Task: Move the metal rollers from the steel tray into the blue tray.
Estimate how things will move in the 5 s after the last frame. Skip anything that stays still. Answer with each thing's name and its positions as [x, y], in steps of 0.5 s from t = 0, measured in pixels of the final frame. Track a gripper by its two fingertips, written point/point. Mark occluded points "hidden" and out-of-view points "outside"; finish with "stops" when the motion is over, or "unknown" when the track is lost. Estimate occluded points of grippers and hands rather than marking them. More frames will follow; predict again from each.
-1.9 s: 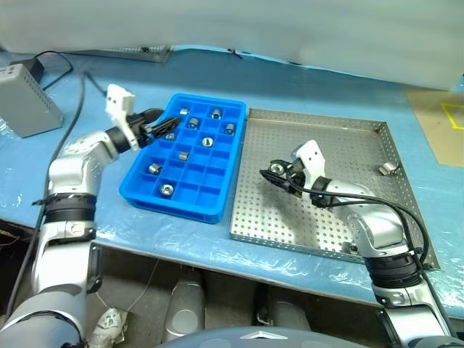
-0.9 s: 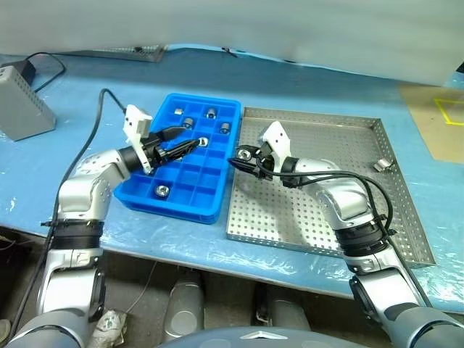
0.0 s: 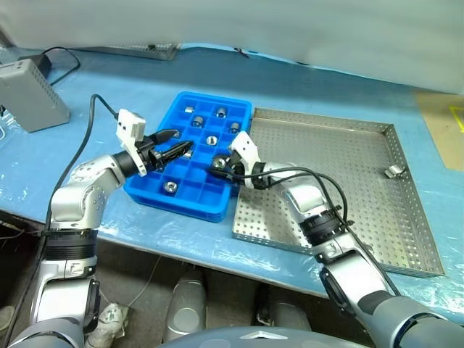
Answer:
metal roller: [219, 163] [216, 147] [221, 156] hidden [209, 159] hidden hidden hidden hidden hidden hidden
metal roller: [394, 171] [392, 169] [392, 169] hidden [374, 159] hidden hidden hidden hidden hidden hidden
metal roller: hidden [361, 249] [361, 249] [353, 242] [349, 238] [350, 239] [350, 239] [350, 239] [350, 239] [349, 238] [352, 242]
left gripper: [178, 131]/[193, 143] [183, 130]/[198, 143] [200, 133]/[213, 146] [222, 134]/[235, 147] [231, 137]/[244, 150] [232, 141]/[246, 154] [233, 144]/[247, 157] [231, 148]/[244, 161] [230, 150]/[243, 163] [231, 147]/[244, 160] [203, 139]/[216, 152]
right gripper: [207, 170]/[216, 157] [202, 152]/[214, 142] [244, 147]/[261, 135] [313, 139]/[330, 126] [357, 137]/[369, 122] [361, 144]/[373, 128] [355, 152]/[371, 137] [353, 157]/[374, 144] [356, 161]/[373, 149] [344, 148]/[356, 144] [288, 143]/[299, 138]

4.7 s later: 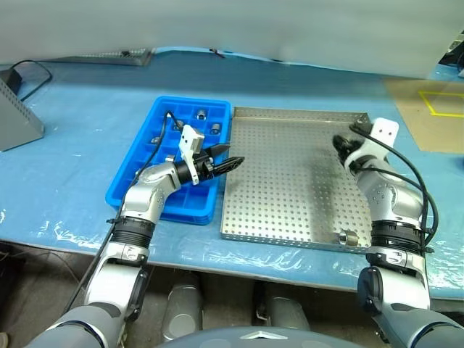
metal roller: hidden [218, 159] hidden hidden hidden [248, 158] [224, 159] hidden hidden [214, 161] hidden
metal roller: hidden [232, 143] [228, 156] [218, 165] [215, 160] [218, 170] hidden hidden hidden hidden hidden
metal roller: [348, 238] [354, 245] hidden hidden hidden hidden [362, 250] [354, 242] stops
left gripper: [231, 146]/[244, 158] [184, 134]/[197, 149] [167, 149]/[180, 166] [166, 160]/[180, 176] [170, 157]/[183, 174] [189, 154]/[200, 171] [235, 152]/[244, 170] [245, 160]/[255, 177] [249, 162]/[260, 180] [245, 160]/[256, 177] [241, 158]/[252, 174]
right gripper: [334, 138]/[347, 139] [257, 147]/[268, 137] [223, 163]/[232, 148] [214, 172]/[222, 157] [210, 167]/[219, 154] [227, 158]/[239, 142] [328, 204]/[338, 180] [347, 212]/[360, 190] [357, 218]/[368, 194] [358, 221]/[358, 191] [365, 242]/[348, 216]

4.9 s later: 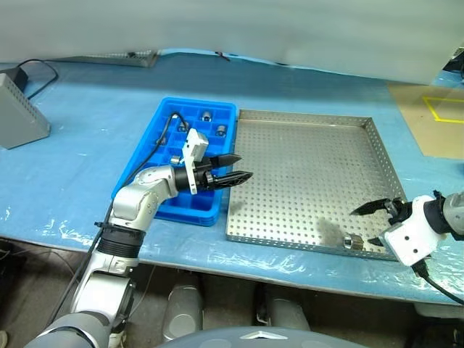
metal roller: hidden hidden hidden hidden hidden [211, 161] [220, 161] [238, 160] [245, 160] [245, 160] hidden
metal roller: hidden hidden hidden hidden hidden [188, 179] [196, 177] [212, 174] [219, 173] [215, 174] [197, 177]
metal roller: [353, 242] [354, 243] [352, 242] [341, 239] [334, 231] [308, 188] [254, 165] [226, 180] [227, 194] [226, 198] [210, 200]
left gripper: [241, 157]/[253, 174] [238, 159]/[249, 175] [235, 160]/[246, 175] [235, 161]/[246, 175] [233, 160]/[245, 175] [225, 149]/[236, 165] [193, 153]/[205, 171] [175, 169]/[188, 187] [177, 173]/[190, 191] [186, 165]/[198, 183] [216, 146]/[229, 161]
right gripper: [367, 241]/[350, 214] [360, 245]/[341, 223] [357, 247]/[337, 230] [345, 245]/[332, 232] [339, 237]/[328, 226] [309, 192]/[307, 181] [255, 164]/[258, 154] [227, 177]/[229, 168] [228, 183]/[230, 171] [248, 166]/[253, 153] [292, 146]/[306, 141]

